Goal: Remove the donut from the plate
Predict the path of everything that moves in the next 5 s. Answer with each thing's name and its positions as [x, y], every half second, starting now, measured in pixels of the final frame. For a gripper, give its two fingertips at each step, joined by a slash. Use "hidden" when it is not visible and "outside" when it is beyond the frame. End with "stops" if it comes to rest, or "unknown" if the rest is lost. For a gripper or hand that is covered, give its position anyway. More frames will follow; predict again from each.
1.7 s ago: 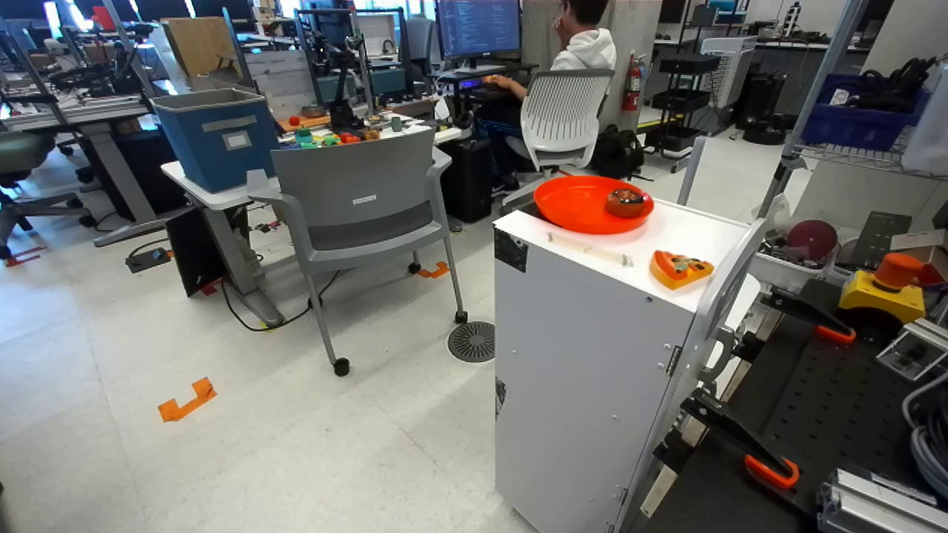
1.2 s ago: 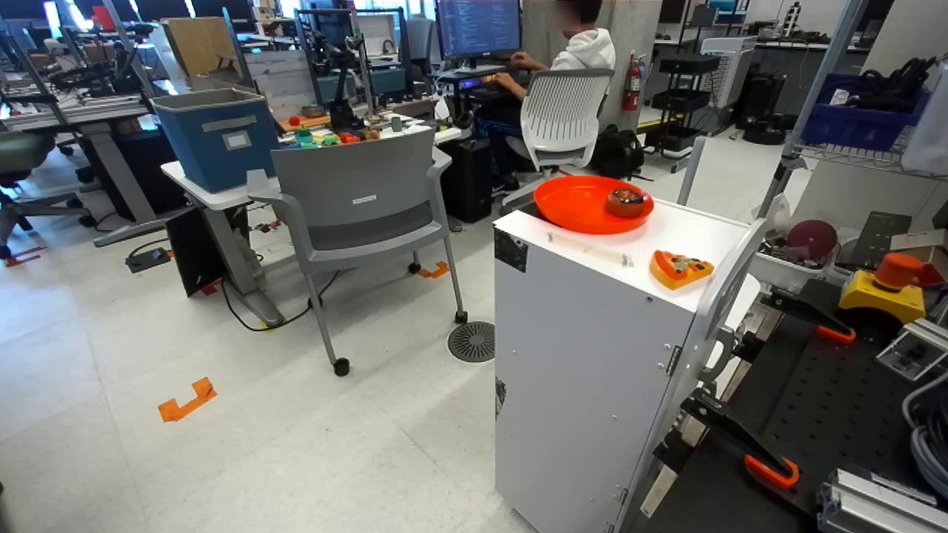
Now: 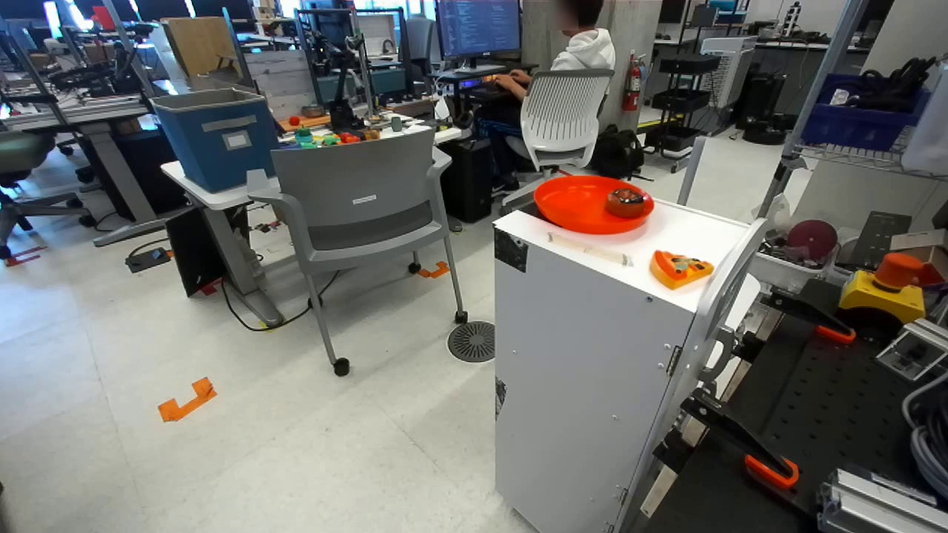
gripper: outside outside outside/[750, 3] outside/[741, 1] [741, 6]/[714, 12] [724, 45]/[695, 54] [710, 59]/[676, 69] [703, 56]/[667, 66] [704, 58]/[667, 68] [697, 82]/[661, 93] [686, 105]/[651, 121]

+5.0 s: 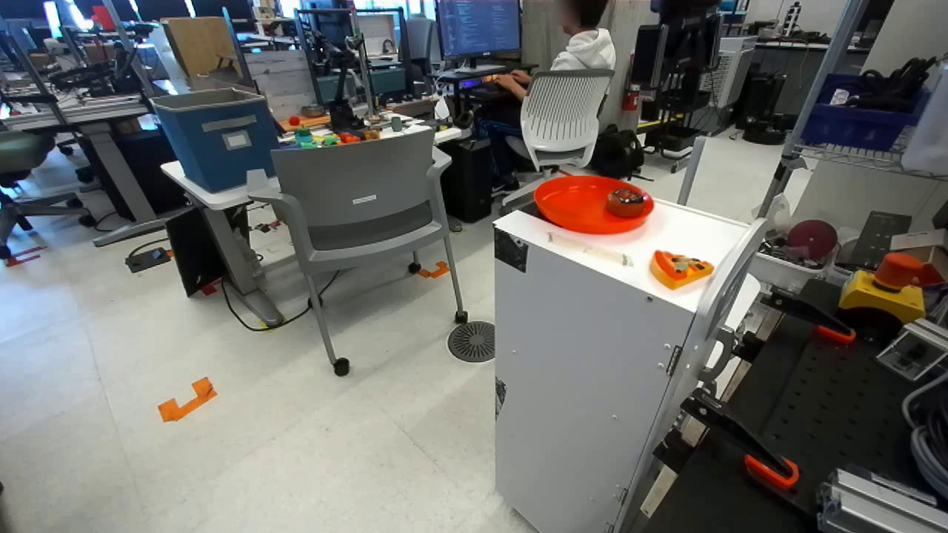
gripper: [686, 105]/[651, 121] [681, 108]/[646, 123] [681, 108]/[646, 123] [681, 108]/[647, 123] [676, 110]/[640, 125] [656, 127]/[619, 143] [646, 142]/[608, 159] [651, 149]/[611, 166] [659, 149]/[618, 166] [657, 159]/[617, 178] [652, 164]/[614, 184]

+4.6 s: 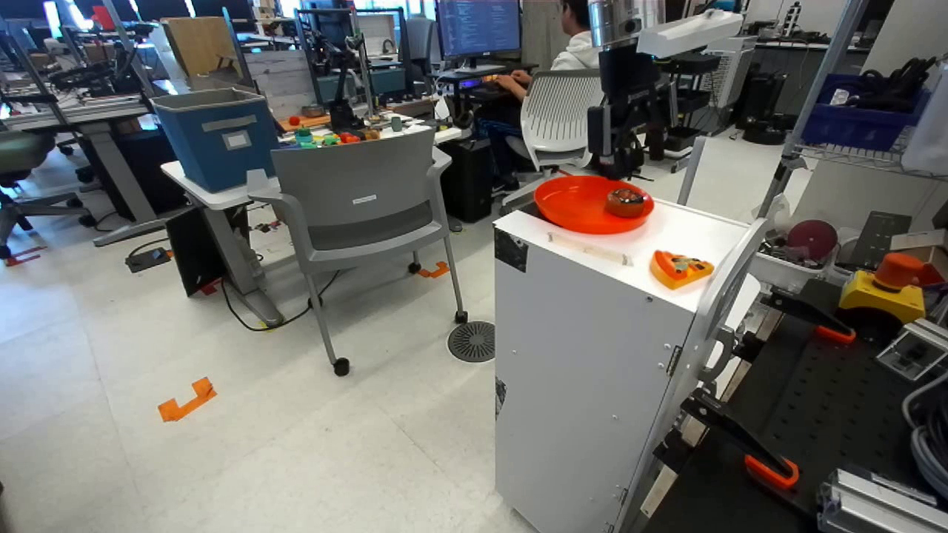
gripper: [656, 161]/[616, 180] [652, 164]/[614, 184] [651, 164]/[612, 185] [651, 167]/[615, 186] [654, 165]/[615, 186] [653, 170]/[615, 193] [645, 173]/[608, 196] [638, 174]/[602, 195] [631, 182]/[609, 196] [621, 190]/[618, 192] [630, 182]/[609, 195]

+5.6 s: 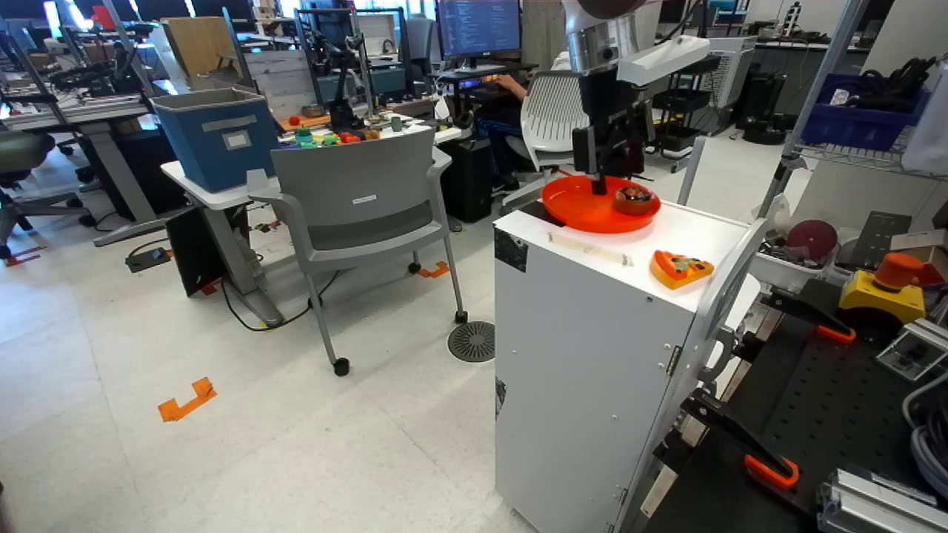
gripper: [636, 173]/[602, 194] [637, 179]/[604, 201] [637, 179]/[605, 201] [637, 179]/[606, 200] [634, 185]/[610, 202] [622, 189]/[615, 194] [622, 188]/[613, 194] [630, 178]/[604, 196] [635, 179]/[604, 201] [636, 185]/[606, 207] [632, 190]/[608, 208]

